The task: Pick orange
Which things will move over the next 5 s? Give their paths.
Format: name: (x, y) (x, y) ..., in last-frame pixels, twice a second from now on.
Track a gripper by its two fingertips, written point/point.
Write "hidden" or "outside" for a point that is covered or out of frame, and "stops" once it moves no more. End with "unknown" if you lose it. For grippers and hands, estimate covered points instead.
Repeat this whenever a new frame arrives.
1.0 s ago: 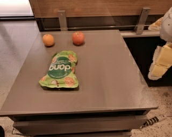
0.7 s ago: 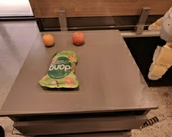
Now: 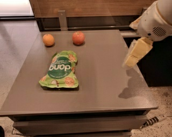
robot gripper: (126, 66)/(131, 26) (101, 56)/(114, 19) (77, 47)/(97, 12) (71, 41)/(92, 10) (65, 35)/(86, 8) (60, 34)/(79, 10) (56, 38)/(73, 16) (51, 44)/(67, 24) (46, 47)/(62, 28) (44, 47)/(58, 30) (40, 47)/(50, 36)

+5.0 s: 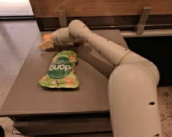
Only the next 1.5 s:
robot gripper: (40, 47)/(50, 36) (42, 45)/(45, 38) stops

